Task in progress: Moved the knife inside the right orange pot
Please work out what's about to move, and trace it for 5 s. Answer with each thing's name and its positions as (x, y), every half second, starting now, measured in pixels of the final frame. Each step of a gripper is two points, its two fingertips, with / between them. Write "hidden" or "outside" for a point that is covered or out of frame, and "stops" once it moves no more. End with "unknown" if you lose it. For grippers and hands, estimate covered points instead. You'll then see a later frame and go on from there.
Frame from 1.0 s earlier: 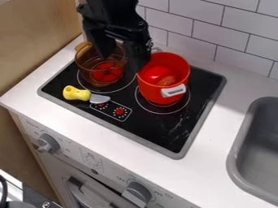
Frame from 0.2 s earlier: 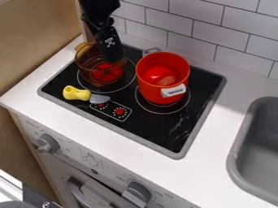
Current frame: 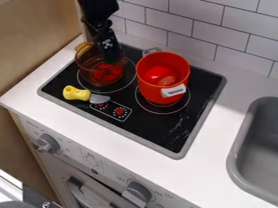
yellow-handled toy knife: (85, 95) (85, 95) (85, 95) (85, 95) (85, 95) (85, 95) (85, 95) (85, 95) (85, 92) (85, 88) (100, 72)
black robot gripper: (114, 63)/(97, 47) (118, 62)/(103, 46) (119, 66)/(106, 49) (72, 79)/(77, 52) (58, 87)/(70, 58) (64, 97)/(75, 70) (67, 104)/(76, 78) (70, 108)/(79, 83) (69, 103)/(75, 83) (66, 95)/(70, 81) (83, 79)/(84, 67)

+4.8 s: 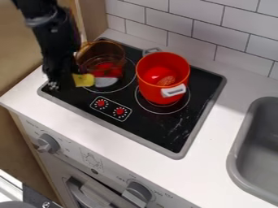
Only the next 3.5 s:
yellow-handled toy knife: (90, 81) (115, 58) (137, 50) (154, 65) (165, 74) (166, 77) (167, 80) (168, 82)
black robot gripper: (71, 87)/(75, 75) (99, 68)/(98, 55) (123, 58)/(115, 43) (140, 63)/(126, 45) (142, 66)/(124, 47) (124, 68)/(103, 50) (105, 70)/(82, 54) (90, 72)/(66, 56)

